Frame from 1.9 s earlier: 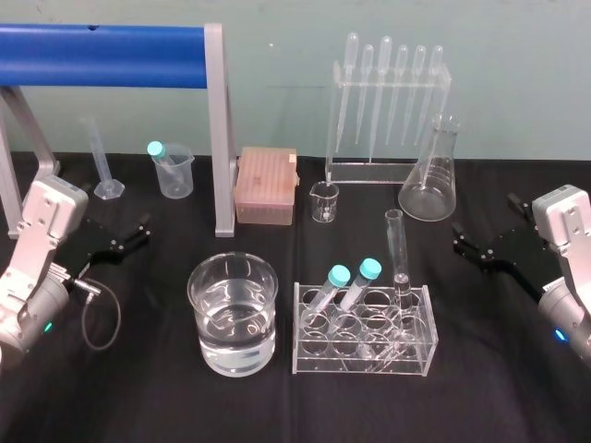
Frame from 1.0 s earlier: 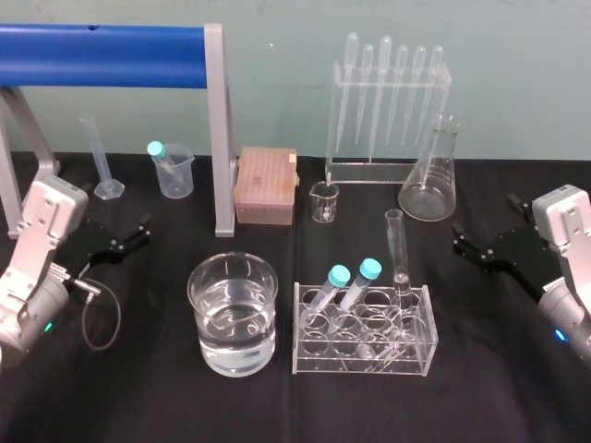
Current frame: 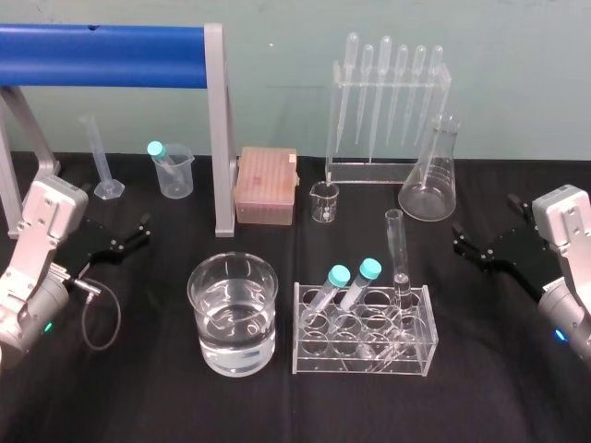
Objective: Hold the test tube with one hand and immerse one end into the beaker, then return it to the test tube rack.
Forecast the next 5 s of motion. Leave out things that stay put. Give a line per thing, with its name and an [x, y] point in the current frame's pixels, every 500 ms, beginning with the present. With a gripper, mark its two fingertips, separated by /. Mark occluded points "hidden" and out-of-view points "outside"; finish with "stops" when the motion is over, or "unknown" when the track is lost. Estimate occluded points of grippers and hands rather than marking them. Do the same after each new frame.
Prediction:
glass test tube: [401, 274] [401, 274] [401, 274] [401, 274] [401, 274] [401, 274] [401, 274] [401, 274] [401, 273] [403, 268] [405, 262]
robot's right gripper: [453, 223]/[505, 197] [463, 186]/[516, 168] [433, 165]/[477, 136] [387, 225]/[424, 190] [371, 232]/[408, 201] [363, 234]/[401, 203] [361, 233]/[399, 204] [361, 232]/[397, 204] [369, 225]/[389, 209] [377, 222]/[386, 215] [381, 213]/[390, 207]

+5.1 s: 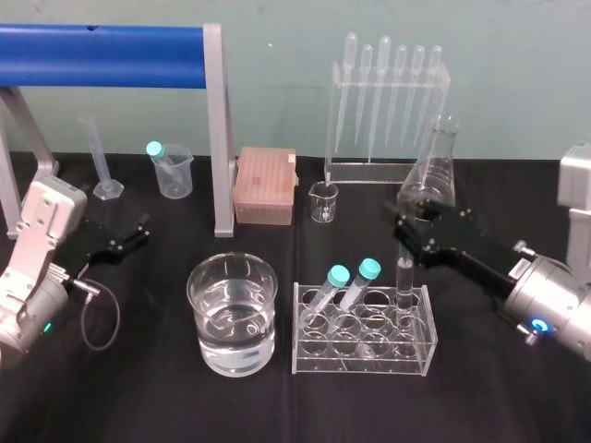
glass test tube: [405, 261] [417, 202] [408, 186] [407, 183] [407, 183] [407, 183] [407, 183] [375, 183] [294, 184] [240, 211] [221, 243]
robot's right gripper: [384, 206]/[393, 199] [411, 143]/[421, 136] [399, 124]/[408, 117] [399, 125]/[408, 118] [400, 124]/[409, 117] [400, 124]/[409, 117] [400, 125]/[409, 118] [384, 112]/[393, 105] [281, 103]/[288, 91] [206, 160]/[212, 147] [185, 198]/[191, 185]

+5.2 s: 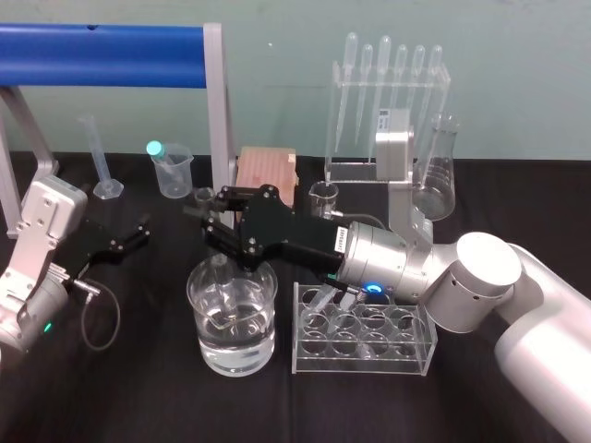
glass test tube: [218, 254] [221, 264] stops
robot's right gripper: [182, 210]/[188, 198] [186, 224]/[192, 213] stops

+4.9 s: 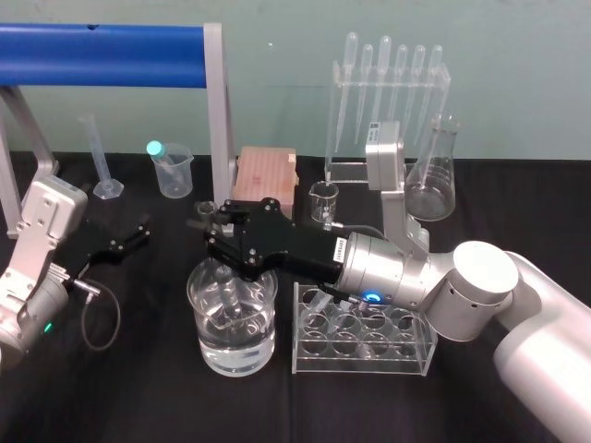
glass test tube: [221, 264] [221, 264] [221, 264] [221, 264] [221, 264] [221, 264] [221, 264] [221, 264] [221, 259] [269, 182] [381, 144]
robot's right gripper: [186, 223]/[191, 212] [186, 223]/[191, 212] [186, 223]/[191, 212] [186, 223]/[191, 212] [186, 223]/[191, 212] [186, 223]/[191, 212] [186, 223]/[191, 212] [186, 223]/[191, 212] [184, 218]/[190, 206] [216, 128]/[222, 115] [400, 64]/[410, 52]

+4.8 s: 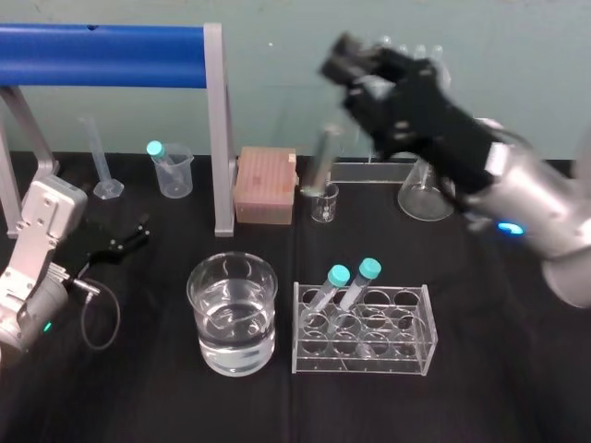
glass test tube: [332, 121] [454, 178] [442, 216] [433, 238] [425, 250] [417, 262] [414, 267] [410, 267] [405, 270] [401, 273] [400, 274]
robot's right gripper: [326, 56]/[335, 43] [452, 111]/[463, 103] [448, 162]/[458, 155] [412, 175]/[421, 167] [397, 187]/[405, 180] [391, 207]/[399, 200] [391, 213]/[400, 206] [391, 212]/[400, 203] [381, 217]/[406, 195] [377, 220]/[412, 190] [468, 120]/[523, 93]

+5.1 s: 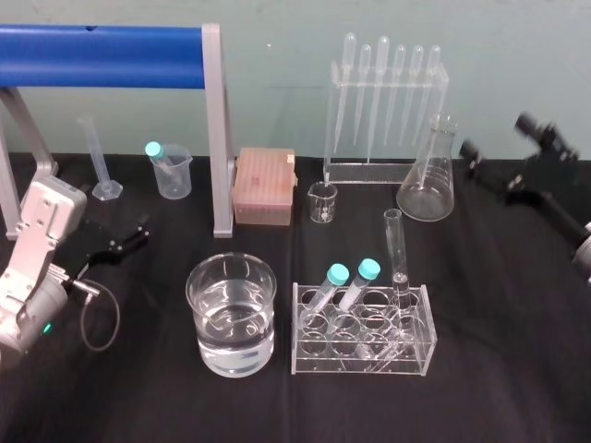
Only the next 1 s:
robot's right gripper: [466, 137]/[519, 113] [418, 203]/[463, 184] [421, 198]/[466, 179]

